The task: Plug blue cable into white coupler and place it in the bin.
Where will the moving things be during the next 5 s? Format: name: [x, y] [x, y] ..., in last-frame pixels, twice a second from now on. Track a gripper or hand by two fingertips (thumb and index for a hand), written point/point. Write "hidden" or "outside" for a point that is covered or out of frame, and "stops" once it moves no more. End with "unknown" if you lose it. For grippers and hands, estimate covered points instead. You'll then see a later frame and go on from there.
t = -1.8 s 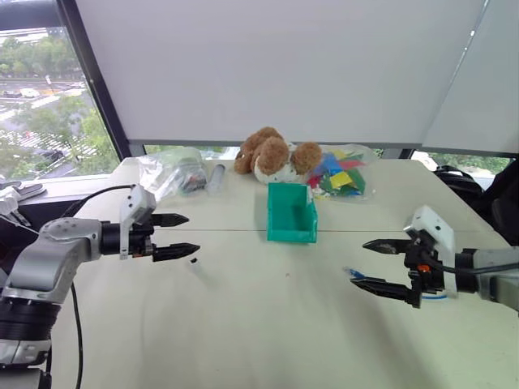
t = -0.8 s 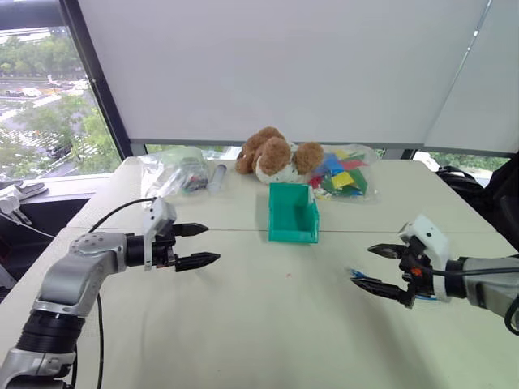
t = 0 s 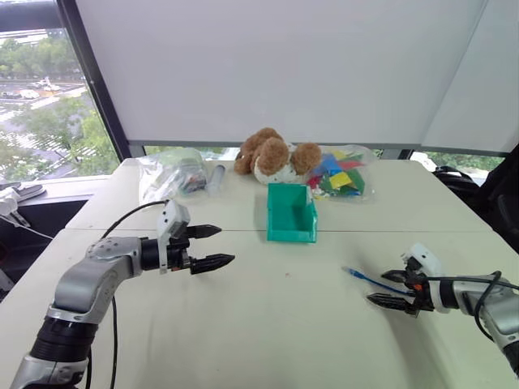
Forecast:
blue cable: [394, 289] [349, 290] [309, 297] [292, 306] [292, 306] [293, 306] [308, 258] [323, 222] [329, 217] [332, 212] [329, 200]
left gripper: [222, 229]/[235, 257] [225, 226]/[238, 254] [231, 232]/[242, 262] [242, 255]/[246, 290] [249, 282]/[244, 315] [251, 294]/[249, 308] [263, 263]/[263, 269] [275, 235]/[276, 241] [278, 232]/[279, 242] [278, 232]/[280, 246] [247, 237]/[254, 262]
right gripper: [380, 276]/[367, 297] [331, 280]/[327, 290] [290, 289]/[290, 295] [280, 289]/[279, 312] [295, 270]/[292, 311] [303, 265]/[296, 304] [304, 260]/[288, 289] [290, 242]/[281, 253] [282, 231]/[280, 235] stops

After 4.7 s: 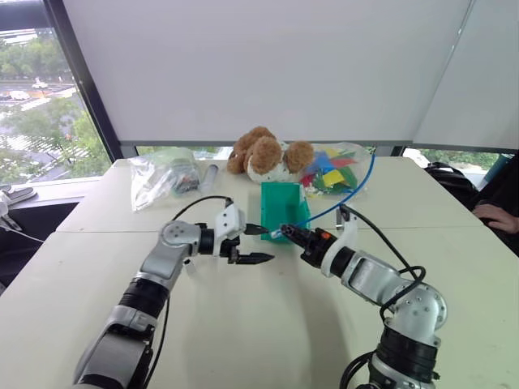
blue cable: [335, 203] [325, 198] [315, 192] [309, 198] [299, 210] [278, 230] [270, 238] [270, 239] [270, 239] [270, 239] [264, 246]
white coupler: [194, 265] [194, 265] [194, 265] [218, 271] [259, 280] [272, 288] stops
left gripper: [270, 231]/[275, 257] [232, 241]/[241, 266] [193, 252]/[206, 275] [219, 262]/[228, 280] [269, 281]/[270, 292] [284, 291]/[283, 301] stops
right gripper: [282, 226]/[281, 230] [277, 230]/[275, 234] [272, 234]/[270, 238] [274, 242]/[272, 246] [279, 253]/[278, 259] [272, 271]/[271, 278] [267, 277]/[265, 283] [268, 276]/[266, 283] [270, 275]/[268, 281] [270, 274]/[269, 280] [267, 277]/[266, 284]

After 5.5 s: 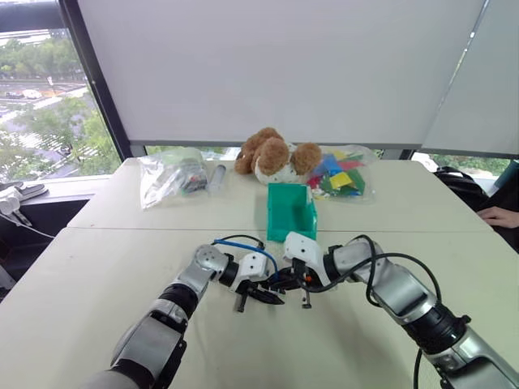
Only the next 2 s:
blue cable: [256, 254] [255, 253] [274, 199] [287, 154] [266, 170]
white coupler: [274, 291] [268, 293] [269, 248] [277, 209] [281, 219]
left gripper: [285, 293]/[285, 303] [280, 292]/[279, 304] [237, 255]/[240, 287] [223, 240]/[234, 266] [225, 231]/[238, 256]
right gripper: [264, 280]/[264, 287] [260, 280]/[260, 287] [269, 234]/[268, 239] [278, 194]/[277, 199] [278, 186]/[276, 189]
human hand: [488, 223]/[478, 215] [475, 215]/[468, 211] [477, 208]/[468, 207] [482, 220]/[471, 211] [482, 216]/[472, 210]

